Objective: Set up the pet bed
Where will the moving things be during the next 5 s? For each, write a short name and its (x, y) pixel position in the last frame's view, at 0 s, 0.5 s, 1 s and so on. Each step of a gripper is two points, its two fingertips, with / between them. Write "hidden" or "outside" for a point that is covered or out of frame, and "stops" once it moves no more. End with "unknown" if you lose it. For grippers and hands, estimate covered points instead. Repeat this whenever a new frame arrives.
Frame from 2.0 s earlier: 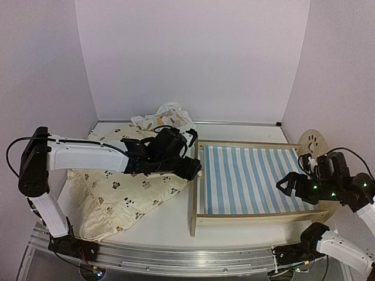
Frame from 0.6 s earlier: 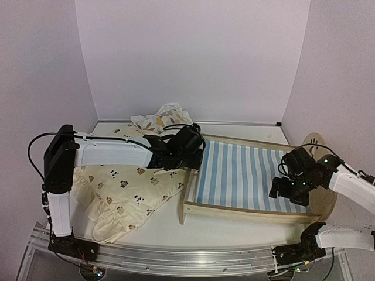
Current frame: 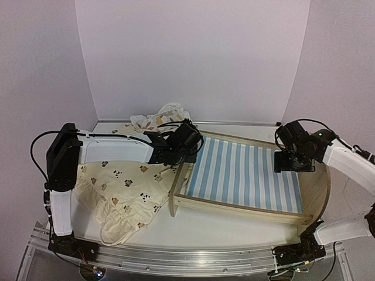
wooden pet bed with striped base: (246, 177) (235, 168) (234, 166) (229, 160) (224, 154) (217, 154) (210, 158) (217, 157) (227, 155) stops
large cream bear-print cushion: (121, 179) (116, 178) (115, 178) (114, 176) (113, 175) (109, 175) (103, 176) (107, 174) (114, 173) stops
robot's left gripper: (185, 151)/(187, 152) (170, 150)/(172, 150) (168, 150)/(170, 150) (166, 146)/(168, 146) (160, 138)/(163, 138) (137, 145)/(160, 149) (122, 142)/(146, 144) (141, 155)/(156, 158) (164, 148)/(179, 150) (140, 138)/(163, 142) (109, 162)/(132, 165)
robot's right gripper: (279, 165)/(303, 165) (274, 137)/(299, 140) (299, 152)/(324, 152) (300, 157)/(306, 156) (286, 141)/(294, 141) (280, 139)/(304, 139) (276, 138)/(300, 140) (275, 149)/(283, 150) (291, 145)/(299, 144) (279, 136)/(301, 136) (282, 128)/(304, 131)

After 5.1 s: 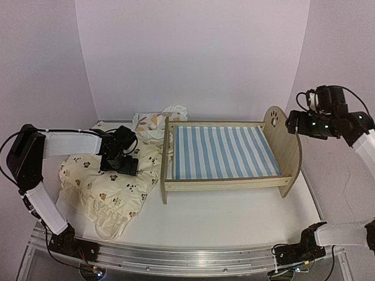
large cream bear-print cushion: (112, 173) (111, 168) (111, 138) (159, 110) (165, 125) (171, 139) (175, 148) stops
robot's left gripper: (112, 169)/(133, 172) (123, 160)/(123, 160) (139, 106)/(139, 106) (156, 83)/(156, 83) (202, 126)/(207, 125) (173, 114)/(195, 111) (133, 96)/(151, 93) (137, 113)/(151, 110) (144, 123)/(149, 122) (129, 122)/(142, 117) (132, 128)/(138, 119)
robot's right gripper: (287, 123)/(310, 128) (282, 121)/(302, 128) (274, 123)/(293, 132) (270, 126)/(289, 134) (270, 133)/(287, 143) (240, 141)/(253, 159) (206, 140)/(222, 157) (197, 138)/(213, 155) (225, 153)/(246, 161) (217, 159)/(237, 167) (214, 155)/(230, 165)

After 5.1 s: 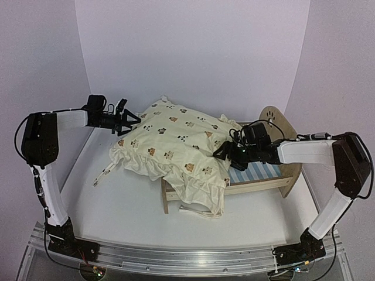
large cream bear-print cushion: (176, 148) (175, 146) (203, 131) (217, 134) (225, 147) (229, 156) (227, 161) (224, 164) stops
robot's left gripper: (136, 129)/(141, 120) (144, 122)/(144, 122) (159, 110)/(159, 110) (187, 111)/(187, 111) (191, 143)/(191, 143) (188, 145)/(194, 143) (163, 140)/(182, 137) (135, 149)/(154, 151) (146, 157)/(163, 159) (155, 155)/(169, 156) (154, 149)/(168, 151)
robot's right gripper: (214, 155)/(226, 163) (218, 147)/(218, 147) (243, 111)/(243, 111) (255, 106)/(255, 107) (263, 125)/(264, 125) (261, 139)/(267, 141) (250, 121)/(269, 129) (211, 146)/(232, 140) (248, 121)/(272, 116) (225, 145)/(247, 141) (189, 181)/(208, 167)

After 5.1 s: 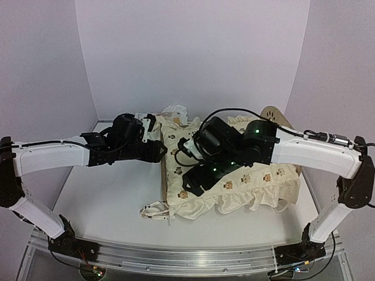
large cream bear-print cushion: (226, 165) (227, 165) (228, 164) (232, 159) (235, 157) stops
robot's left gripper: (152, 149)/(167, 151) (145, 153)/(159, 155) (147, 155)/(159, 158) (165, 156)/(173, 160) (178, 171)/(182, 174) (186, 178)/(190, 184) (201, 182)/(204, 185) (194, 177)/(195, 178) (191, 174)/(191, 174) (189, 171)/(190, 171) (188, 171)/(190, 172)
robot's right gripper: (185, 187)/(204, 172) (179, 197)/(193, 181) (188, 181)/(190, 179) (199, 146)/(199, 146) (208, 141)/(208, 141) (212, 139)/(213, 139) (216, 138)/(216, 138) (217, 139)/(218, 138) (216, 140)/(217, 139) stops

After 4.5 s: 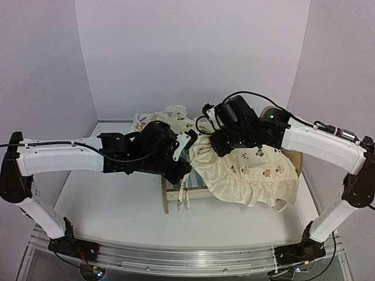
large cream bear-print cushion: (237, 157) (237, 157) (237, 157) (237, 157) (236, 158) (236, 159) (235, 159) (234, 160) (232, 161) (230, 161) (229, 160)
robot's left gripper: (189, 170)/(190, 171) (188, 171)/(190, 172) (189, 171)/(189, 171) (184, 163)/(185, 163) (174, 155)/(174, 155) (168, 145)/(168, 145) (168, 142)/(168, 142) (172, 152)/(172, 152) (164, 170)/(175, 174) (156, 175)/(174, 181) (159, 186)/(169, 189)
robot's right gripper: (216, 140)/(216, 139) (215, 141)/(216, 140) (214, 141)/(216, 140) (214, 141)/(216, 140) (212, 143)/(214, 142) (210, 145)/(212, 144) (209, 147)/(211, 146) (209, 148)/(211, 147) (202, 154)/(204, 152) (189, 161)/(204, 151) (193, 171)/(211, 155)

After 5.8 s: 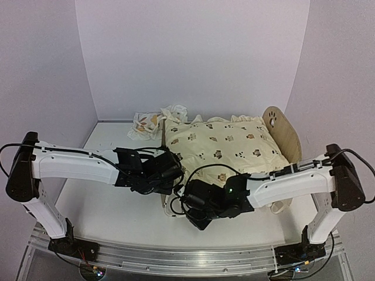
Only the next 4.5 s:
robot's left gripper: (161, 182)/(165, 182) (159, 181)/(162, 182) (154, 181)/(157, 182) (153, 181)/(156, 182) (153, 181)/(156, 181) (153, 181)/(156, 181) (152, 179)/(155, 180) (146, 173)/(159, 176) (147, 175)/(159, 178) (149, 192)/(159, 195)
robot's right gripper: (190, 217)/(197, 209) (181, 217)/(189, 212) (176, 210)/(183, 206) (174, 207)/(180, 204) (179, 213)/(185, 210) (181, 211)/(181, 211) (181, 226)/(181, 226) (177, 235)/(177, 235) (173, 242)/(173, 242) (182, 241)/(182, 241)

